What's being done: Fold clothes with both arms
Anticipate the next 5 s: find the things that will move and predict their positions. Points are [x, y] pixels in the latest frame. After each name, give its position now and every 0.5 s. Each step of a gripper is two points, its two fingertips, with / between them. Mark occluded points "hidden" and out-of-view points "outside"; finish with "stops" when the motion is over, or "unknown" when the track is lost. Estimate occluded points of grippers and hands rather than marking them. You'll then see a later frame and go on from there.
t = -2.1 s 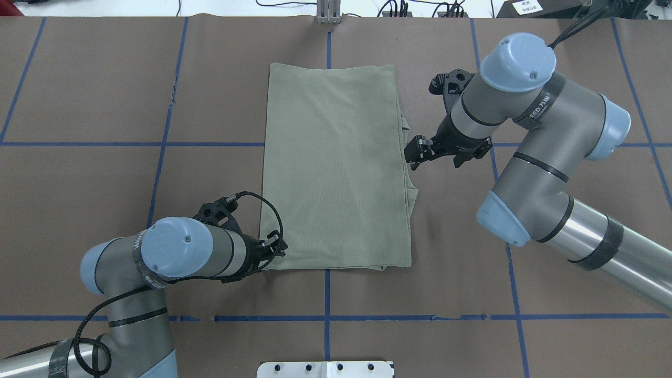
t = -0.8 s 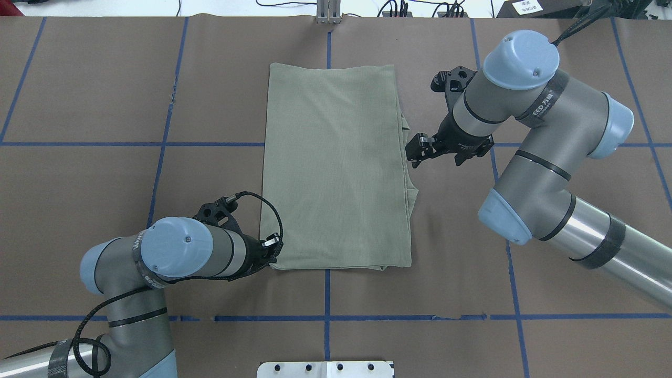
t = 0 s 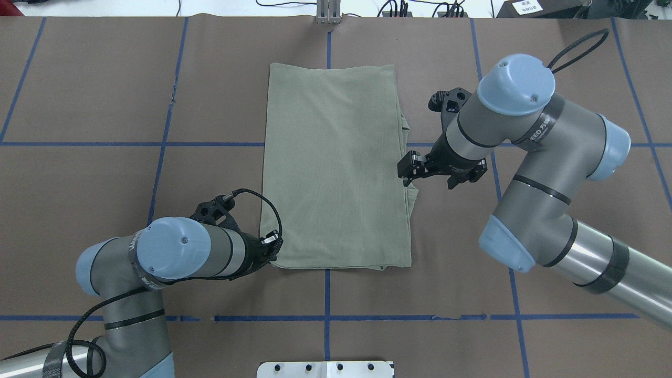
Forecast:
olive green shirt: [337, 168] [337, 168] [337, 168] [337, 168] [337, 168] [337, 168] [337, 168] [337, 168] [337, 169] [336, 172] [327, 201]
robot's left gripper: [272, 257]/[273, 256] [271, 258]/[273, 258] [271, 260]/[273, 259] [272, 260]/[273, 259] [272, 260]/[273, 259] [272, 260]/[273, 259] [272, 260]/[273, 259] [272, 260]/[273, 259] [271, 260]/[273, 259] [274, 262]/[275, 261] [270, 295]/[271, 294]
robot's right gripper: [406, 183]/[446, 186] [380, 229]/[421, 243] [373, 260]/[409, 282] [379, 257]/[410, 283] [380, 255]/[411, 281] [381, 258]/[412, 285] [383, 258]/[408, 281] [383, 256]/[403, 273] [390, 262]/[392, 264] [388, 262]/[389, 263] [387, 272]/[389, 272]

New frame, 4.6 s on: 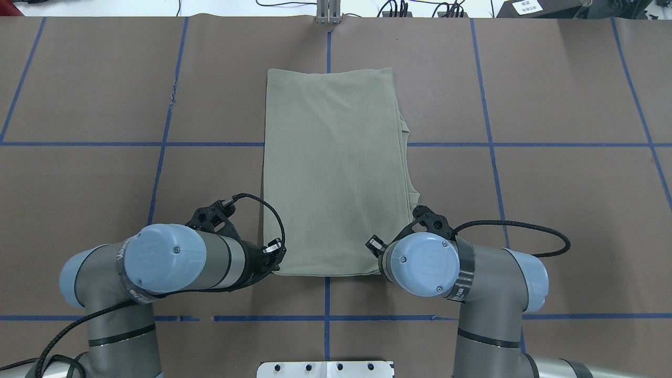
olive green shirt: [336, 173] [325, 206] [317, 225] [315, 217] [316, 199] [315, 191] [315, 186] stops
robot's left gripper: [274, 265]/[276, 264] [267, 304]/[269, 303] [253, 341]/[254, 340] [247, 298]/[249, 297] [250, 225]/[252, 224] [248, 186]/[249, 184] [253, 169]/[254, 167] [239, 126]/[250, 116] [200, 100]/[231, 78] [185, 100]/[219, 81] [146, 89]/[183, 76]
robot's right gripper: [388, 262]/[389, 263] [387, 276]/[388, 277] [391, 297]/[392, 298] [376, 250]/[377, 251] [368, 191]/[369, 192] [357, 153]/[358, 154] [348, 141]/[349, 142] [344, 116]/[351, 124] [355, 83]/[381, 109] [356, 89]/[385, 112] [372, 87]/[404, 106]

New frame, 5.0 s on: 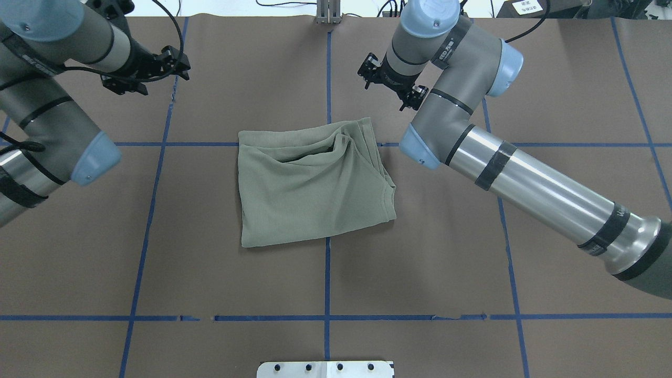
robot's left gripper: [146, 89]/[184, 76] [33, 61]/[77, 62] outside outside outside outside outside outside outside outside outside
robot's right gripper: [372, 87]/[403, 106] [479, 54]/[517, 63] [604, 65]/[642, 60] outside outside outside outside outside outside outside outside

